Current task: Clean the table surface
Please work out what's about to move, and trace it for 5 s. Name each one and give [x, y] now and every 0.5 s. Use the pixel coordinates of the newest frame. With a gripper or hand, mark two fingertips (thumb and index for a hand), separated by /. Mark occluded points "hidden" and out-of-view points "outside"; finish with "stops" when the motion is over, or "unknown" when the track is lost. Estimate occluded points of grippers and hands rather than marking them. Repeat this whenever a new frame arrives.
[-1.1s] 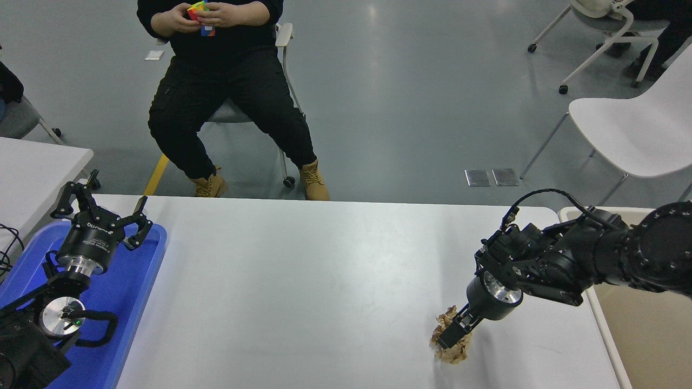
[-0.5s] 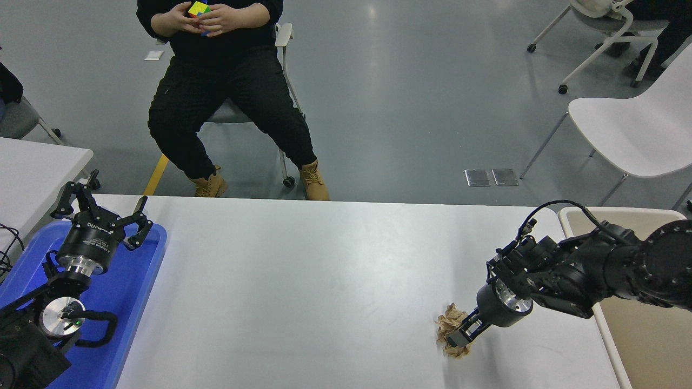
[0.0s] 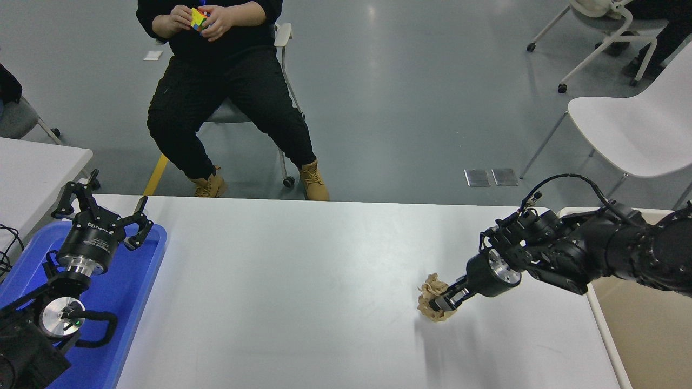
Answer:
crumpled brown paper ball: [435, 298] [367, 206] [388, 111] [524, 86] [620, 133] [664, 194] [672, 263] [663, 301] [651, 314] hidden hidden
multicolored puzzle cube: [199, 18] [202, 15] [199, 7] [200, 9] [197, 9] [198, 8] [200, 12] [200, 13] [198, 9] [200, 15] [214, 33]
left hand: [190, 10]/[194, 18] [194, 10]/[198, 18] [191, 7]/[198, 15] [189, 4]/[192, 12] [187, 3]/[192, 8] [190, 3]/[192, 10] [191, 6]/[195, 13] [190, 8]/[196, 16] [187, 8]/[195, 16] [187, 8]/[194, 14] [207, 19]/[210, 30]
right hand: [200, 9]/[203, 24] [199, 3]/[192, 10] [206, 2]/[199, 12] [207, 2]/[203, 21] [203, 1]/[197, 9] [206, 2]/[197, 11] [203, 2]/[194, 11] [202, 2]/[195, 11] [206, 2]/[200, 15] [206, 6]/[203, 25] [221, 26]/[214, 44]
robot's right gripper: [434, 308]/[434, 308] [361, 217]/[361, 217] [377, 115]/[377, 115] [526, 77]/[526, 77] [629, 130]/[629, 130] [680, 193]/[680, 193] [687, 271]/[687, 271] [673, 307]/[674, 312] [662, 296]/[672, 340] [658, 289]/[666, 333] [685, 165]/[682, 209]

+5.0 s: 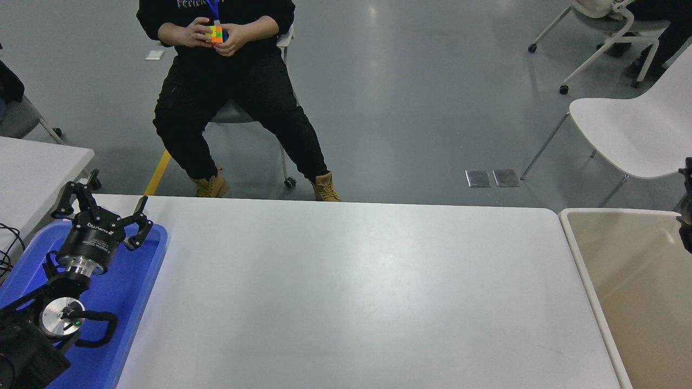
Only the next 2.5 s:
multicolored puzzle cube: [214, 33] [209, 33] [210, 39] [215, 53] [218, 63] [220, 59]
left hand: [208, 19]/[211, 30] [200, 22]/[205, 32] [201, 31]/[205, 41] [207, 46]/[209, 55] [211, 54]/[212, 63] [212, 49]/[213, 57]
right hand: [222, 26]/[214, 44] [218, 30]/[209, 45] [218, 36]/[210, 50] [220, 45]/[215, 60] [220, 53]/[218, 69] [221, 49]/[222, 70]
robot's right gripper: [684, 162]/[681, 206] [665, 24]/[634, 74] outside/[594, 20] [582, 42]/[551, 83] [569, 96]/[541, 131] [546, 131]/[518, 162]

